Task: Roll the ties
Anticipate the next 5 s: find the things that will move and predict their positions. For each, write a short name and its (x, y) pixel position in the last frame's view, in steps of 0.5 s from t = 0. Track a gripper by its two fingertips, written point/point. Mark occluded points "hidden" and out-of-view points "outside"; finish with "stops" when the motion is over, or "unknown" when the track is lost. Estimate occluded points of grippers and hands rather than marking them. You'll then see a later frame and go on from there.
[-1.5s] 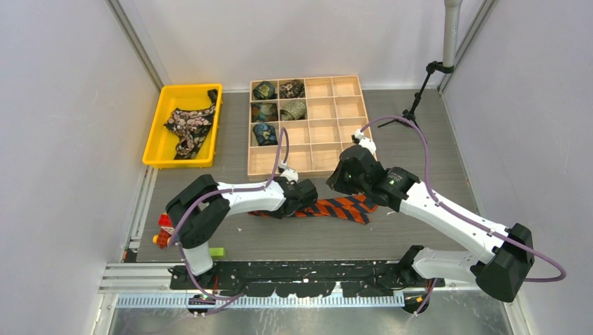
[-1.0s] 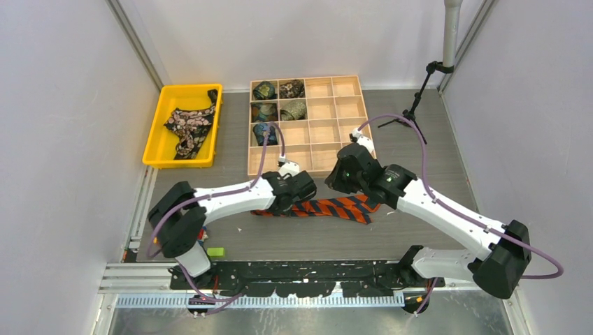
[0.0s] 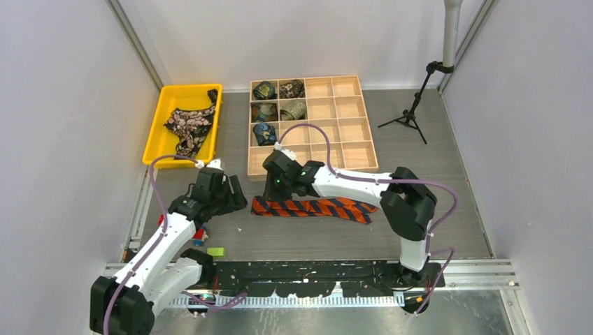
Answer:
robot's left gripper: (229, 207)/(246, 202) (235, 207)/(251, 203) (244, 210)/(259, 205) (254, 209)/(267, 206) (260, 211)/(269, 208) (263, 210)/(267, 209) (263, 210)/(267, 210) (256, 211)/(261, 210) (250, 209)/(255, 209) (251, 207)/(256, 208) (256, 205)/(260, 207)
robot's right gripper: (264, 198)/(268, 199) (261, 202)/(264, 202) (268, 204)/(270, 204) (270, 204)/(272, 204) (271, 205)/(272, 205) (270, 204)/(273, 204) (274, 204)/(276, 204) (269, 208)/(271, 209) (291, 196)/(293, 196) (314, 192)/(317, 193) (320, 190)/(323, 190)

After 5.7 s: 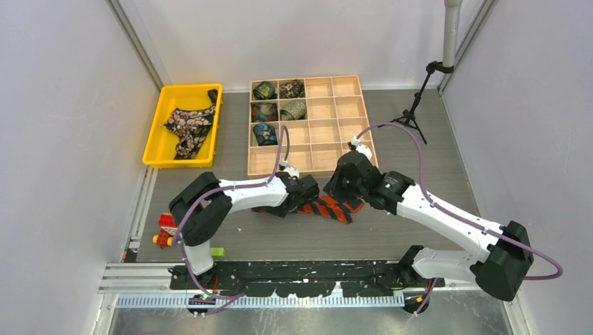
robot's left gripper: (259, 206)/(271, 210) (263, 201)/(277, 206) (233, 195)/(251, 196) (231, 200)/(248, 197) (235, 202)/(251, 200) (246, 202)/(261, 201) (251, 203)/(265, 202) (255, 204)/(270, 203) (265, 204)/(275, 202) (267, 204)/(272, 203) (258, 213)/(264, 212)
robot's right gripper: (325, 189)/(327, 190) (321, 182)/(323, 183) (299, 190)/(302, 190) (260, 196)/(263, 196) (263, 200)/(266, 200) (267, 200)/(270, 201) (272, 200)/(274, 200) (276, 202)/(278, 202) (280, 203)/(282, 204) (281, 201)/(283, 201) (300, 197)/(302, 197)

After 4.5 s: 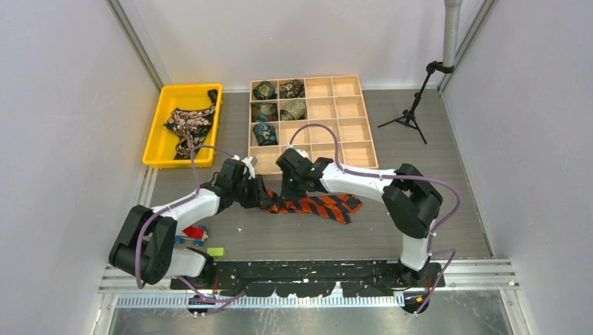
orange and navy striped tie: (312, 205) (304, 212) (302, 214) (304, 216) (304, 216) (301, 215) (296, 212) (296, 210) (299, 209) (304, 207) (306, 207)
robot's left gripper: (266, 205)/(272, 204) (257, 213)/(263, 212) (255, 214)/(261, 214) (257, 214)/(263, 214) (257, 211)/(263, 211) (254, 210)/(261, 210) (248, 206)/(255, 207) (250, 201)/(256, 203) (257, 200)/(267, 204) (261, 200)/(276, 204) (269, 200)/(284, 204)
robot's right gripper: (281, 199)/(284, 199) (302, 198)/(304, 198) (309, 205)/(311, 205) (305, 203)/(307, 203) (271, 205)/(273, 206) (269, 209)/(271, 210) (300, 193)/(302, 194) (311, 197)/(313, 198) (315, 196)/(317, 197) (318, 191)/(320, 191) (321, 189)/(323, 190)

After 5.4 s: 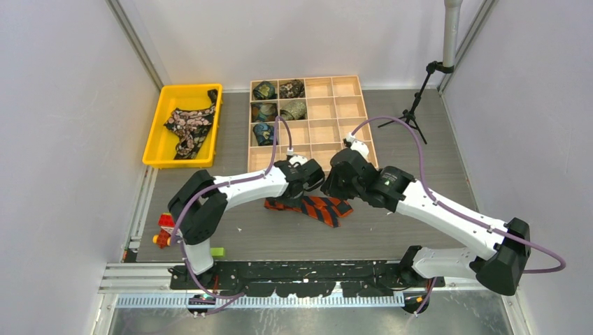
robot's left gripper: (275, 200)/(289, 204) (273, 194)/(290, 197) (244, 191)/(263, 191) (238, 199)/(255, 196) (245, 198)/(261, 196) (250, 198)/(265, 196) (260, 198)/(275, 196) (270, 201)/(283, 199) (279, 205)/(287, 202) (282, 205)/(287, 203) (280, 210)/(285, 208)
robot's right gripper: (322, 189)/(324, 189) (320, 182)/(322, 183) (300, 188)/(302, 188) (272, 188)/(274, 189) (274, 193)/(275, 193) (282, 196)/(283, 196) (287, 197)/(288, 197) (289, 198)/(290, 198) (291, 199)/(291, 199) (298, 195)/(299, 195) (318, 198)/(319, 198)

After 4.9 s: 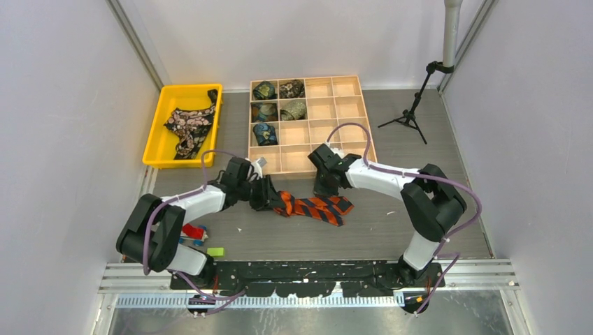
orange and navy striped tie: (311, 206) (309, 215) (304, 218) (299, 218) (296, 216) (293, 215) (292, 215) (288, 221) stops
robot's left gripper: (281, 209)/(285, 207) (278, 212)/(283, 210) (272, 216)/(277, 215) (265, 216)/(271, 216) (262, 215)/(268, 215) (258, 212)/(265, 212) (258, 211)/(264, 211) (259, 206)/(265, 208) (259, 206)/(266, 209) (268, 205)/(273, 209) (268, 207)/(278, 217)
robot's right gripper: (317, 196)/(318, 196) (319, 205)/(319, 205) (317, 203)/(318, 203) (288, 200)/(289, 200) (274, 207)/(275, 207) (289, 200)/(289, 200) (298, 202)/(299, 202) (304, 214)/(304, 214) (322, 194)/(323, 194) (344, 185)/(344, 185) (346, 186)/(347, 186)

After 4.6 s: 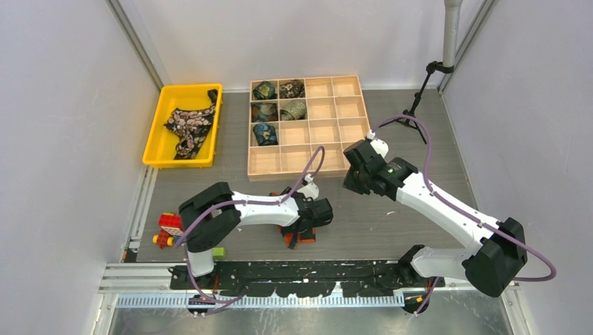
orange and navy striped tie: (288, 221) (288, 221) (288, 221) (288, 221) (288, 221) (288, 221) (288, 219) (289, 213) (291, 208) stops
robot's left gripper: (269, 206)/(274, 210) (269, 207)/(280, 217) (271, 203)/(287, 216) (247, 191)/(269, 199) (237, 192)/(259, 193) (238, 193)/(259, 193) (239, 196)/(259, 196) (240, 203)/(259, 202) (242, 204)/(261, 204) (248, 212)/(265, 211) (250, 212)/(267, 210)
robot's right gripper: (345, 185)/(345, 185) (346, 184)/(346, 184) (343, 180)/(343, 180) (316, 183)/(316, 183) (270, 218)/(271, 218) (275, 241)/(275, 241) (285, 235)/(286, 235) (304, 228)/(304, 228) (315, 219)/(315, 219) (303, 202)/(304, 202) (273, 196)/(280, 195)

